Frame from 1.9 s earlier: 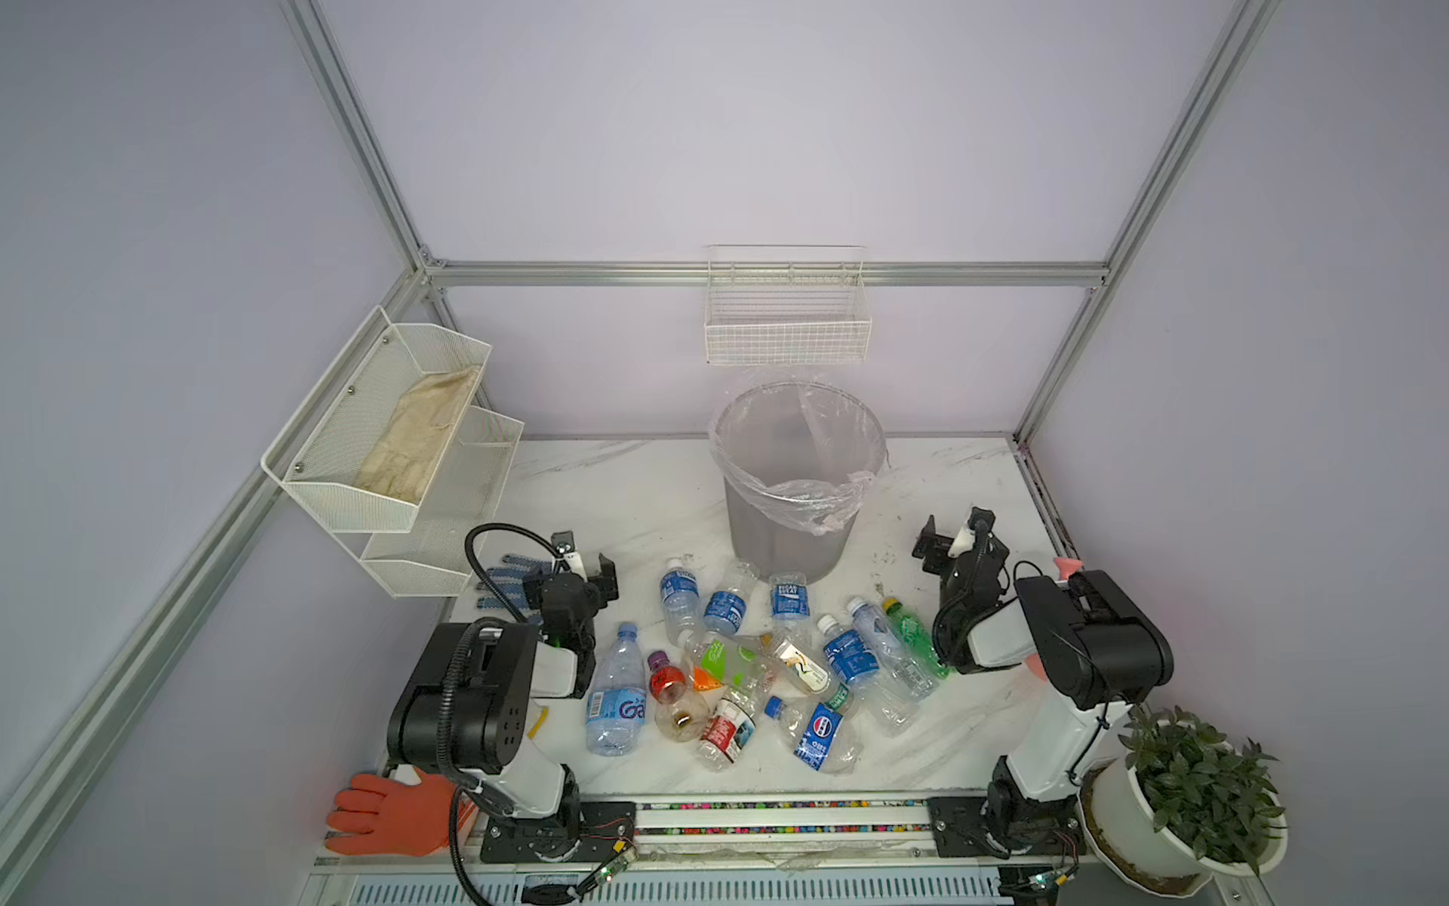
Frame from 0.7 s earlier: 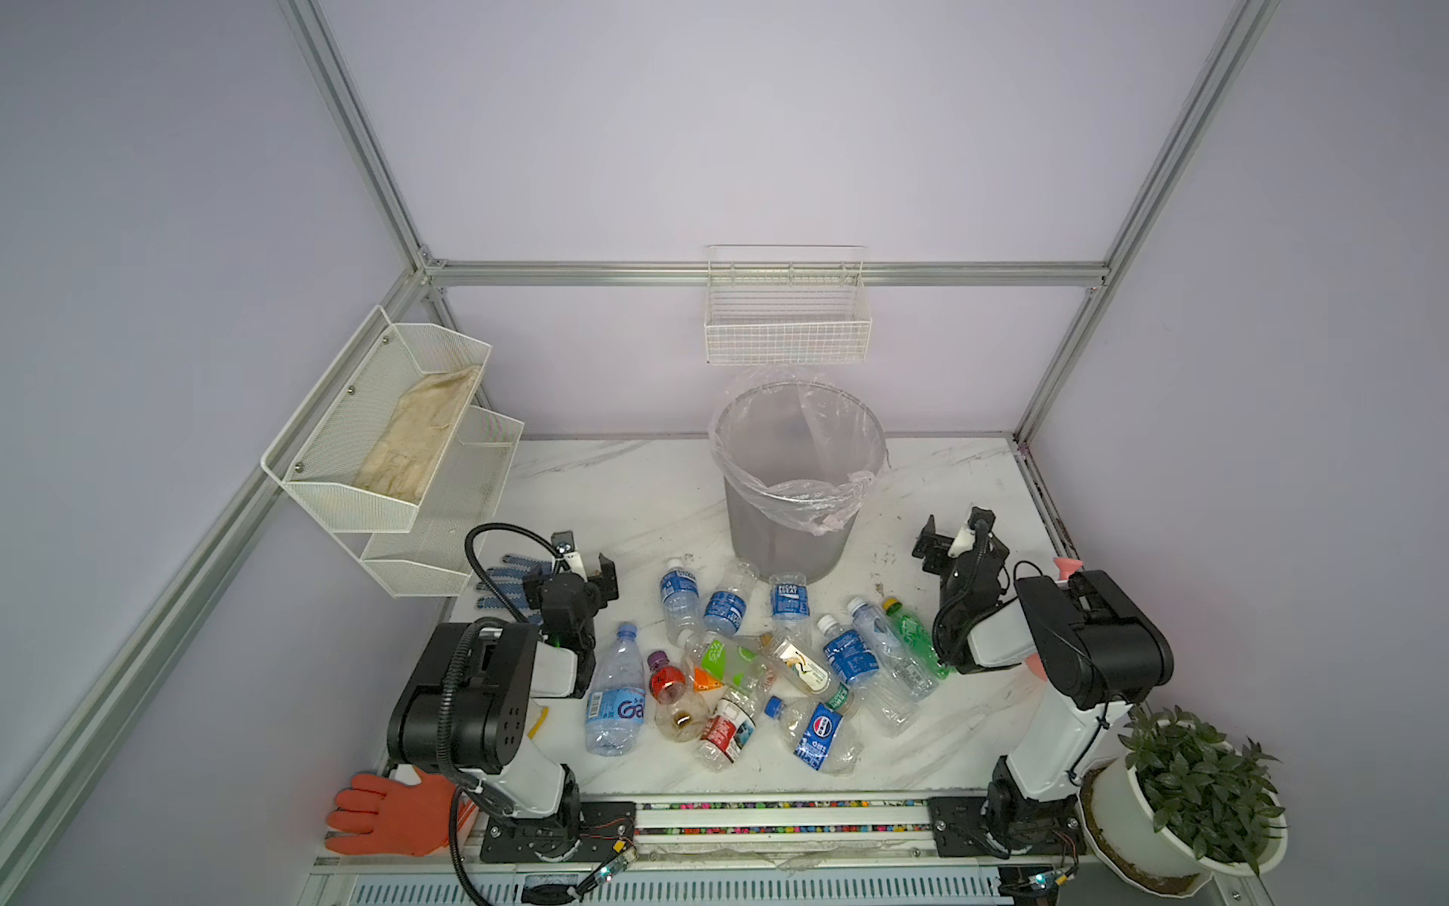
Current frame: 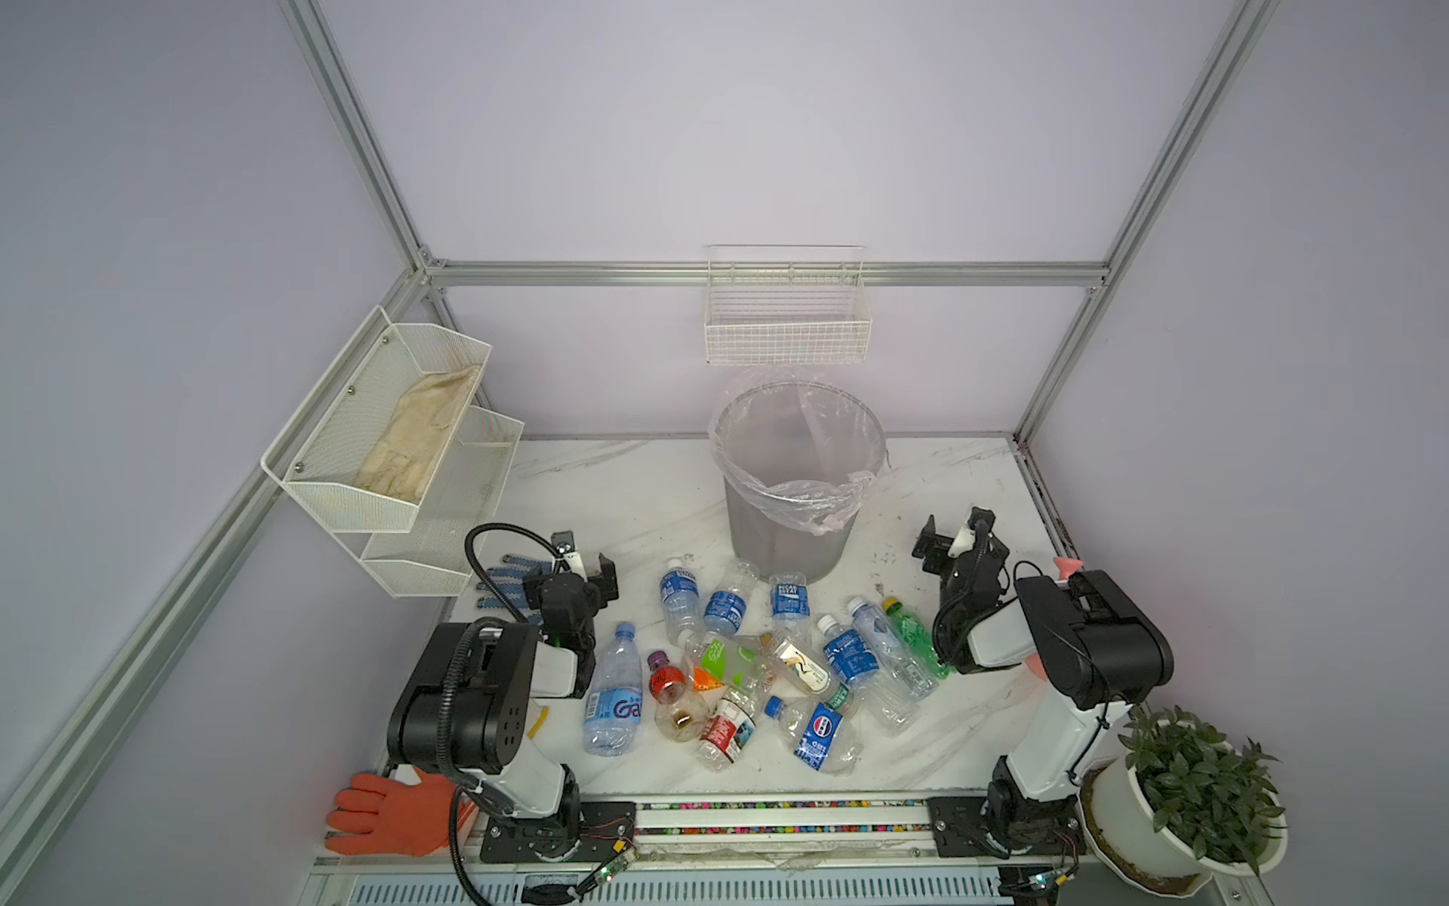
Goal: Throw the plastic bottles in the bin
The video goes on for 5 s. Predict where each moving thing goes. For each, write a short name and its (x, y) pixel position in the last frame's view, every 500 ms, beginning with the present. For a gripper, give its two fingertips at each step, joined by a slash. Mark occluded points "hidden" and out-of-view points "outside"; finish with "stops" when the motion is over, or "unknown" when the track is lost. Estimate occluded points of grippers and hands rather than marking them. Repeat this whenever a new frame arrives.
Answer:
robot's left gripper: (542, 564)/(600, 556) (542, 564)/(600, 556) (542, 564)/(600, 556) (542, 564)/(600, 556) (542, 564)/(600, 556) (542, 564)/(600, 556) (542, 564)/(600, 556) (542, 565)/(600, 557) (522, 543)/(584, 530) (513, 562)/(582, 549) (535, 591)/(603, 581)

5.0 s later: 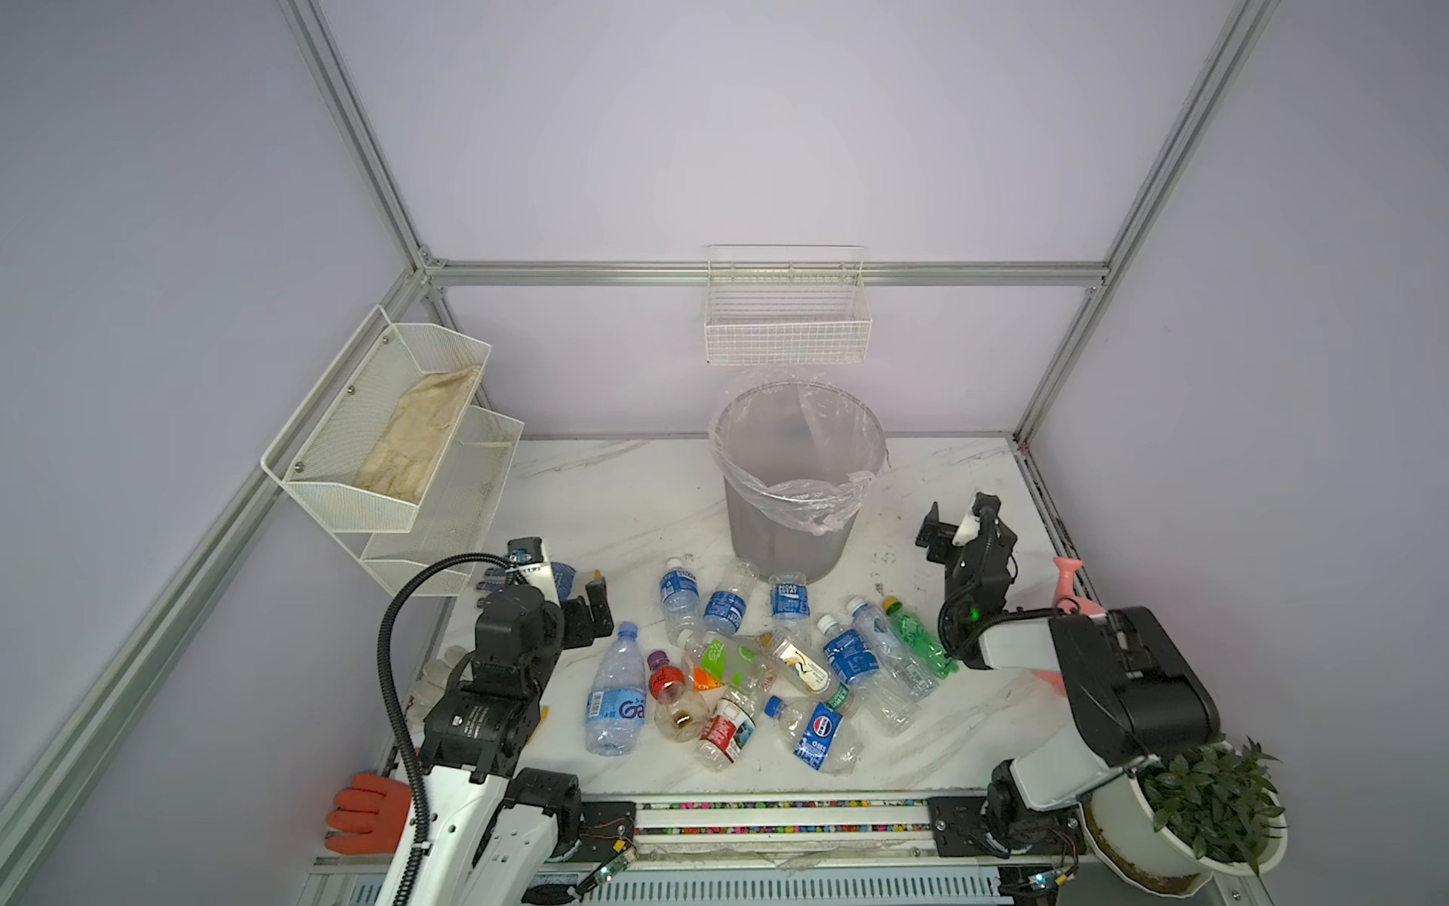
clear bottle with white and green label: (806, 670) (806, 670) (806, 670) (806, 670) (806, 670) (806, 670) (807, 676) (808, 684) (811, 689) (815, 670) (801, 598)
Pepsi bottle with blue cap: (815, 734) (815, 734) (815, 734) (815, 734) (815, 734) (815, 734) (812, 740) (806, 749) (799, 759) stops
robot's right gripper: (933, 506)/(990, 517) (910, 460)/(961, 481) (844, 568)/(899, 573) (802, 633)/(851, 623) (788, 658)/(838, 641) (781, 673)/(833, 652) (782, 678)/(833, 655) (782, 679)/(825, 660) (787, 671)/(818, 656) (791, 649)/(823, 637) (782, 576)/(816, 565)

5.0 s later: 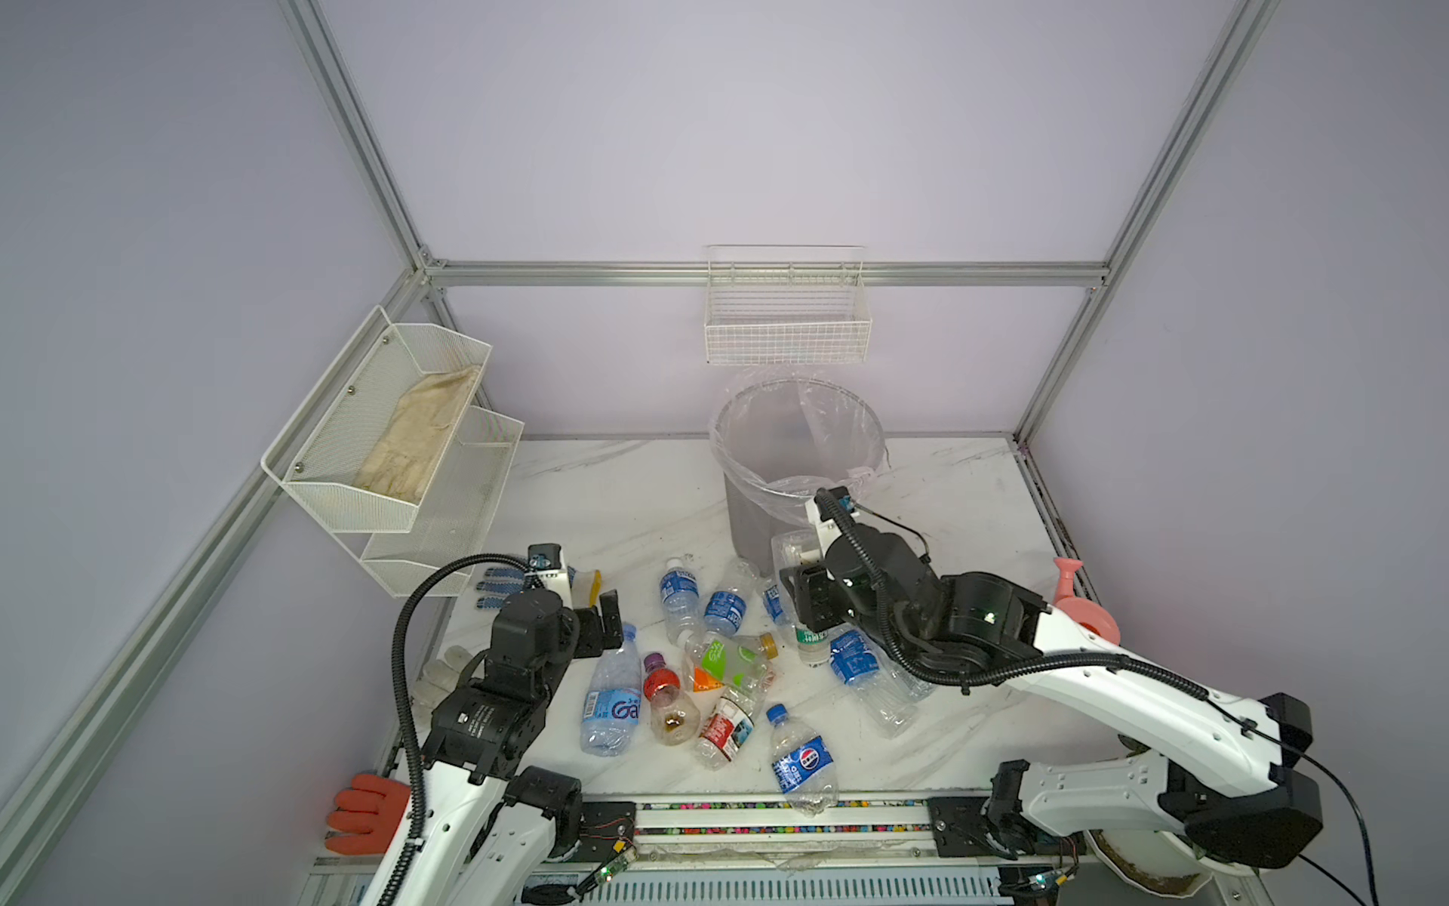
clear bottle with white and green label: (801, 598) (835, 510) (855, 466) (855, 435) (839, 392) hidden hidden hidden hidden hidden hidden
robot's left gripper: (548, 599)/(615, 594) (548, 599)/(616, 595) (549, 599)/(617, 595) (550, 599)/(618, 595) (551, 599)/(619, 595) (552, 599)/(619, 596) (566, 602)/(632, 600) (645, 585)/(708, 600) (768, 659)/(830, 696) (793, 723)/(864, 743) (766, 756)/(831, 750)
robot's right gripper: (782, 576)/(816, 565) (820, 468)/(857, 459) (842, 441)/(882, 435) (843, 410)/(885, 407) (811, 362)/(854, 360) (800, 352)/(861, 354) (854, 354)/(924, 355) (906, 401)/(975, 410) (883, 434)/(949, 443) (889, 450)/(954, 460) (892, 462)/(957, 472)

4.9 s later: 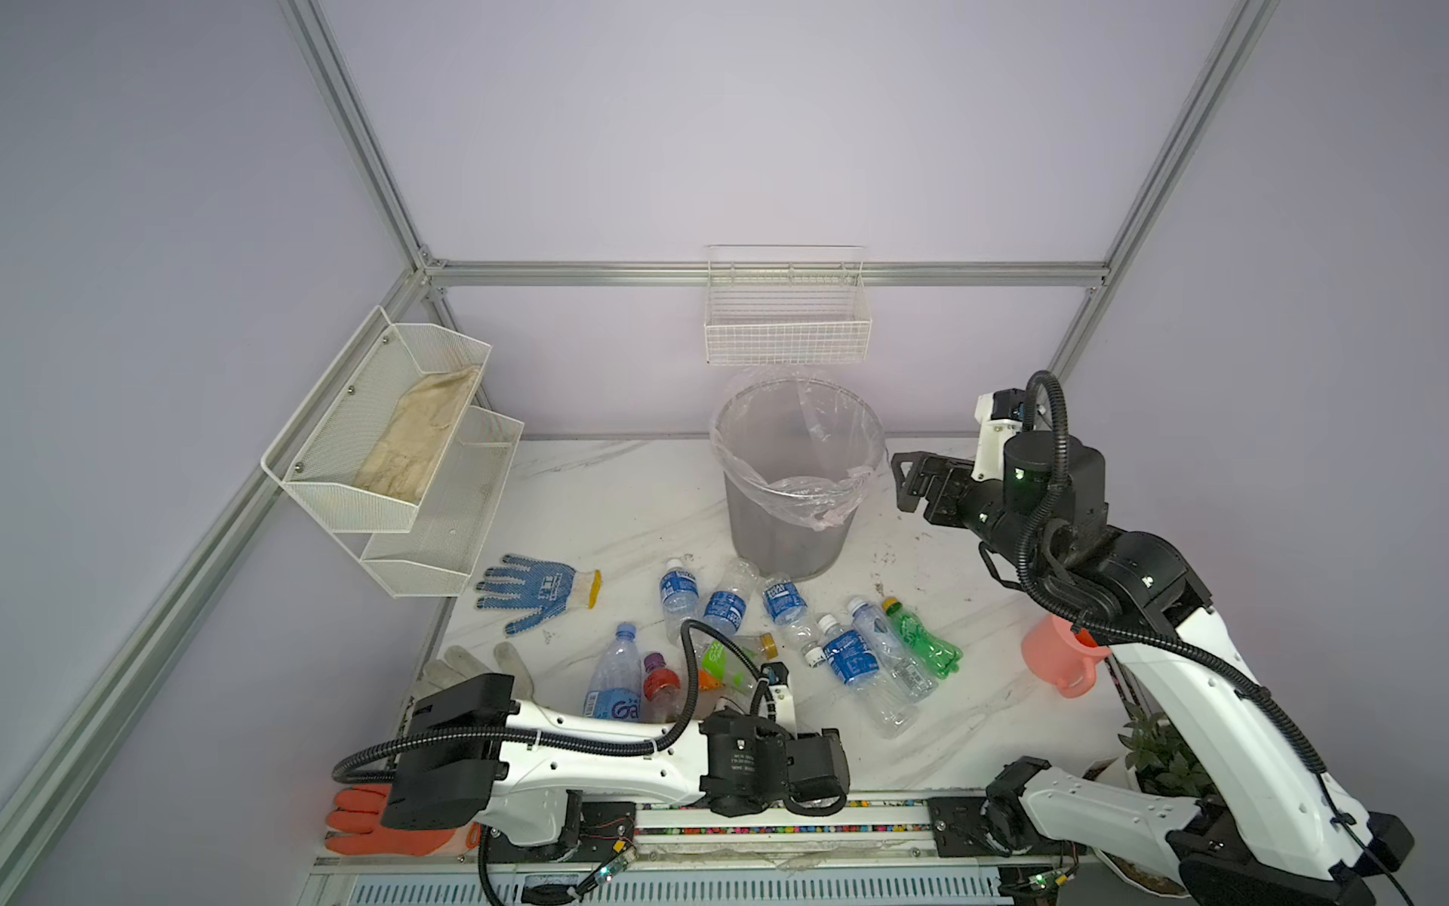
Pepsi bottle with blue cap: hidden hidden hidden hidden (814, 741) (813, 738) hidden hidden (806, 634) (814, 607) (829, 559)
robot's left gripper: (769, 751)/(836, 749) (776, 766)/(838, 752) (774, 771)/(835, 753) (792, 752)/(847, 733) (809, 747)/(840, 735) (821, 742)/(833, 737) (801, 730)/(809, 728) (809, 688)/(818, 688) (816, 639)/(827, 640) (822, 584)/(834, 586) (837, 537)/(849, 543)
robot's right gripper: (894, 458)/(958, 469) (890, 467)/(954, 478) (893, 469)/(958, 480) (895, 475)/(961, 486) (904, 478)/(970, 490) (910, 480)/(977, 493) (918, 486)/(984, 500) (919, 503)/(983, 518) (912, 525)/(975, 540) (906, 549)/(967, 564) (898, 567)/(957, 582)

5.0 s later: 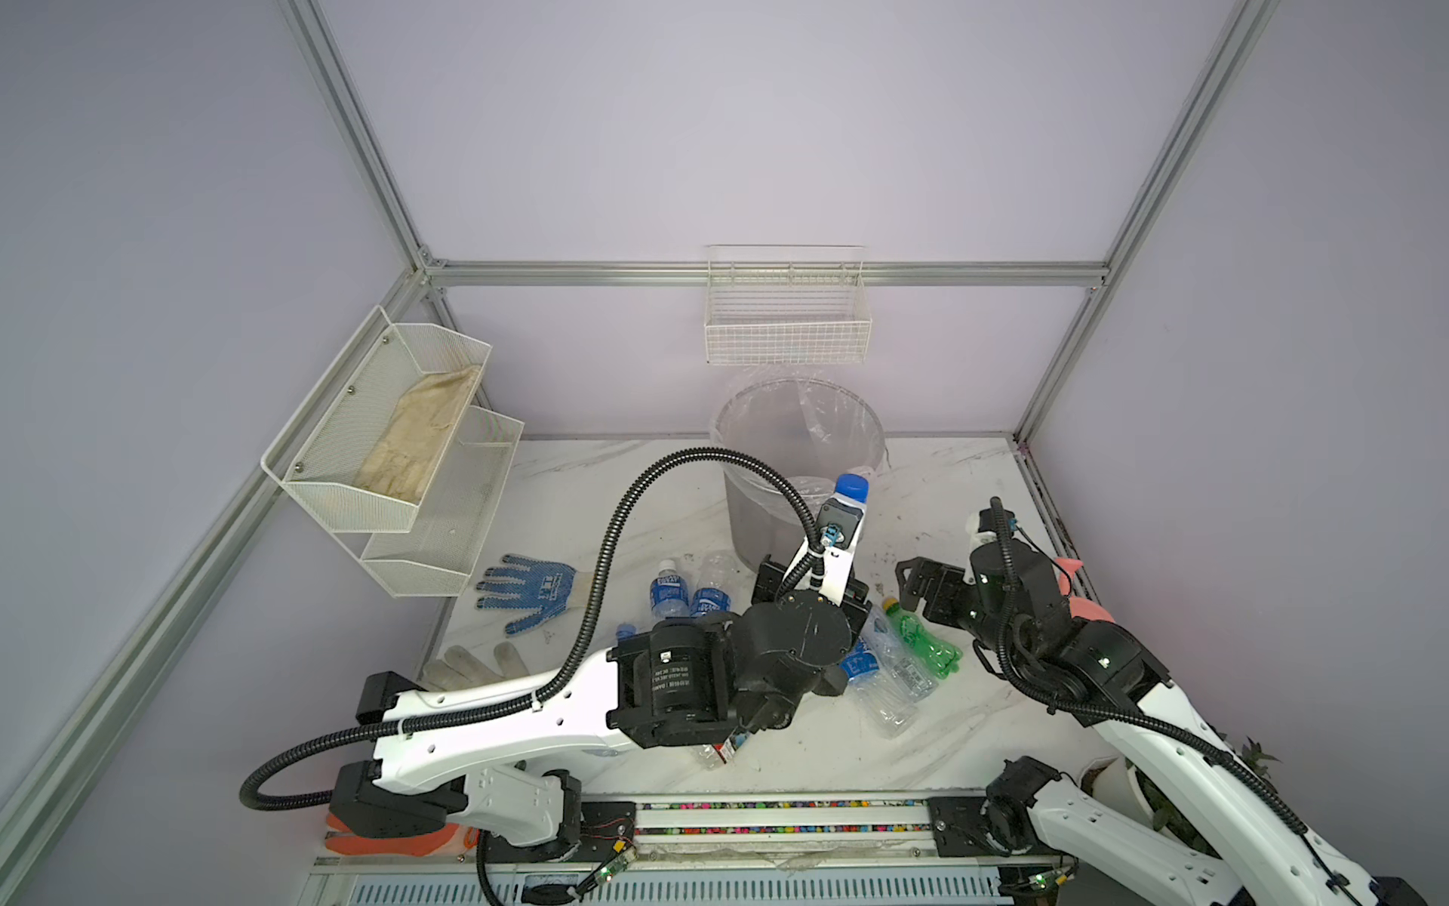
Pepsi bottle with blue cap: (829, 559) (835, 521) (813, 456) (792, 425) hidden hidden hidden hidden hidden hidden hidden
robot's left gripper: (837, 537)/(849, 543) (841, 491)/(854, 497) (814, 436)/(827, 441) (801, 392)/(813, 396) (782, 400)/(857, 424) (711, 443)/(790, 464) (642, 550)/(715, 553) (590, 647)/(656, 627) (589, 689)/(649, 662) (586, 703)/(643, 669) (594, 707)/(648, 674)

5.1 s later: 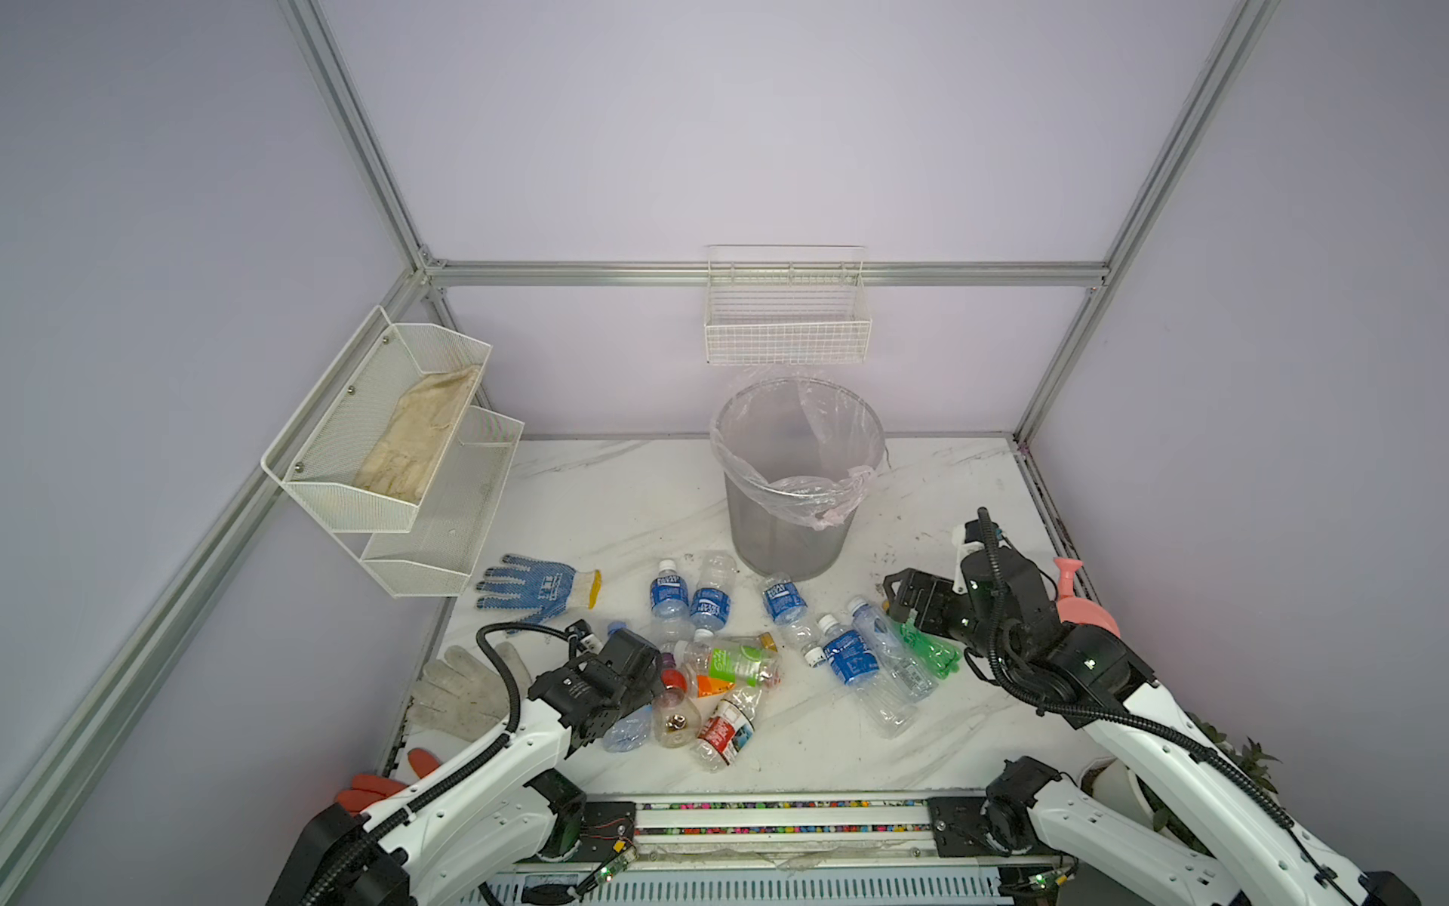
large blue-tinted water bottle: (623, 689) (623, 682) (623, 679) (622, 680) (620, 683) (616, 686) (613, 682) (611, 667) (611, 627) (613, 574) (616, 521)
robot's left gripper: (595, 705)/(647, 674) (605, 694)/(642, 670) (613, 684)/(636, 668) (614, 681)/(633, 668) (613, 680)/(630, 669) (610, 684)/(624, 675) (605, 684)/(620, 675) (605, 659)/(619, 651) (605, 620)/(619, 613) (603, 576)/(618, 569) (612, 503)/(627, 498)

